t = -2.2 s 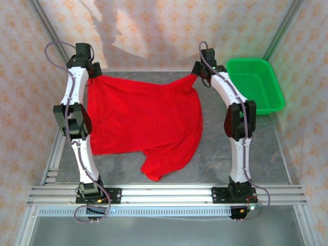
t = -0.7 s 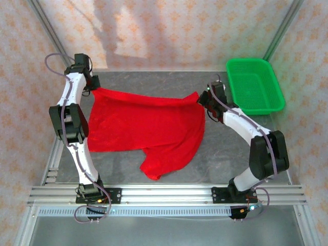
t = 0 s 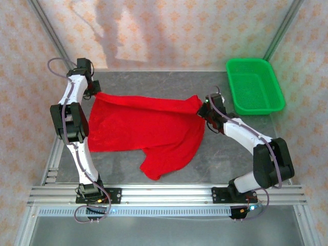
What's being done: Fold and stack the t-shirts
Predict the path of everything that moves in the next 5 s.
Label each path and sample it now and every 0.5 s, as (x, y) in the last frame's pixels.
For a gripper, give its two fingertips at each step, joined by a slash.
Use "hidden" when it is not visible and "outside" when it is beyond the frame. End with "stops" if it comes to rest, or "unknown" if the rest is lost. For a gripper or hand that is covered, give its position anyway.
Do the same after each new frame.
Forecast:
robot's left gripper: (92, 93)/(93, 93) (93, 101)/(93, 101) (86, 100)/(96, 98) (104, 93)/(113, 90) (118, 93)/(127, 90) (135, 89)/(150, 89) (124, 105)/(140, 106) (118, 110)/(136, 110) (114, 112)/(133, 113) (114, 116)/(133, 116) (113, 119)/(133, 120)
robot's right gripper: (203, 110)/(203, 110) (204, 115)/(204, 115) (200, 120)/(200, 120) (200, 126)/(202, 127) (192, 110)/(201, 115) (180, 112)/(187, 114) (178, 111)/(185, 112) (176, 113)/(181, 113) (178, 113)/(178, 113) (174, 120)/(174, 120) (165, 128)/(170, 129)

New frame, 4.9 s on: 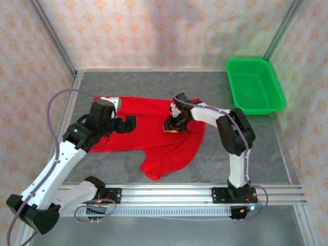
red t-shirt: (150, 131) (150, 131) (150, 131) (150, 131) (150, 131) (150, 129) (150, 126) (150, 125) (150, 125) (150, 125) (159, 131)
robot's left gripper: (114, 119)/(133, 120) (113, 121)/(132, 122) (103, 125)/(121, 120) (85, 144)/(100, 133) (89, 147)/(101, 136) (92, 144)/(96, 139) (91, 143)/(96, 138) (93, 137)/(102, 127) (101, 127)/(112, 118) (107, 125)/(125, 119) (118, 131)/(138, 129)
robot's right gripper: (165, 130)/(170, 131) (175, 106)/(182, 108) (181, 122)/(189, 125) (197, 134)/(205, 138) (195, 139)/(200, 143) (200, 131)/(200, 131) (206, 117)/(211, 118) (196, 129)/(204, 134) (186, 143)/(193, 146) (192, 139)/(192, 139) (204, 147)/(204, 147)

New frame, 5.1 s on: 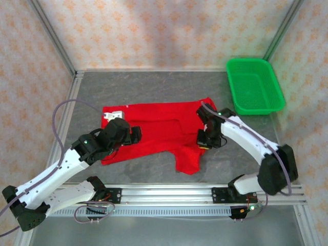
robot's left gripper: (116, 132)/(137, 130) (112, 144)/(131, 140) (120, 142)/(139, 139) (119, 144)/(138, 141) (123, 146)/(141, 143) (122, 147)/(140, 144) (123, 148)/(141, 145) (123, 148)/(141, 144) (121, 150)/(139, 146) stops
robot's right gripper: (203, 147)/(203, 147) (182, 132)/(191, 134) (201, 158)/(210, 161) (195, 153)/(196, 153) (193, 150)/(193, 150) (178, 151)/(185, 151) (197, 148)/(205, 151) (190, 146)/(196, 149) (190, 149)/(193, 150) (193, 148)/(193, 148) (203, 158)/(203, 158)

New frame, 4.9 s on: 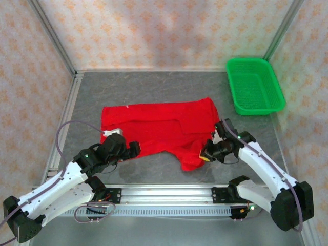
robot's left gripper: (119, 151)/(137, 147) (119, 151)/(137, 147) (115, 153)/(133, 148) (115, 154)/(133, 149) (115, 155)/(132, 149) (113, 156)/(131, 150) (108, 155)/(126, 149) (109, 152)/(127, 147) (110, 150)/(127, 145) (113, 147)/(131, 142) (114, 136)/(132, 130)
robot's right gripper: (201, 157)/(201, 157) (204, 146)/(210, 151) (203, 166)/(206, 171) (196, 168)/(199, 173) (195, 166)/(197, 171) (199, 164)/(199, 164) (213, 166)/(213, 166) (219, 162)/(219, 164) (222, 166)/(225, 170) (210, 169)/(218, 172) (207, 169)/(213, 171)

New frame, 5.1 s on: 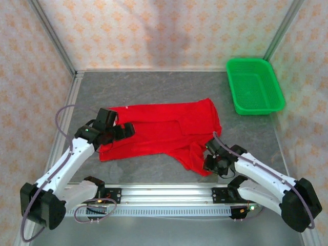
red t-shirt: (162, 134) (162, 134) (162, 133) (162, 131) (162, 131) (162, 130) (163, 128) (164, 131) (163, 129) stops
robot's left gripper: (113, 136)/(131, 130) (108, 140)/(126, 134) (94, 153)/(112, 142) (93, 161)/(107, 149) (97, 166)/(106, 155) (102, 164)/(106, 158) (101, 157)/(101, 156) (95, 145)/(95, 145) stops
robot's right gripper: (207, 168)/(213, 170) (208, 169)/(211, 170) (211, 166)/(211, 166) (213, 152)/(213, 152) (214, 153)/(214, 153) (214, 152)/(214, 152) (215, 149)/(215, 149) (222, 149)/(222, 149) (219, 138)/(219, 138) (213, 119)/(213, 119) (211, 115)/(211, 115)

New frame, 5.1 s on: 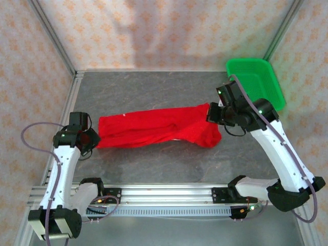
red t-shirt: (161, 127) (161, 127) (158, 130) (156, 133) stops
robot's left gripper: (93, 143)/(93, 143) (86, 133)/(86, 133) (84, 131)/(85, 131) (88, 133)/(88, 133) (95, 147)/(95, 147) (95, 148)/(100, 143) (90, 151)/(96, 143) (94, 154)/(98, 148) (95, 156)/(97, 152) stops
robot's right gripper: (210, 115)/(210, 115) (216, 123)/(216, 123) (219, 126)/(219, 126) (212, 125)/(212, 125) (216, 125)/(216, 125) (214, 127)/(214, 127) stops

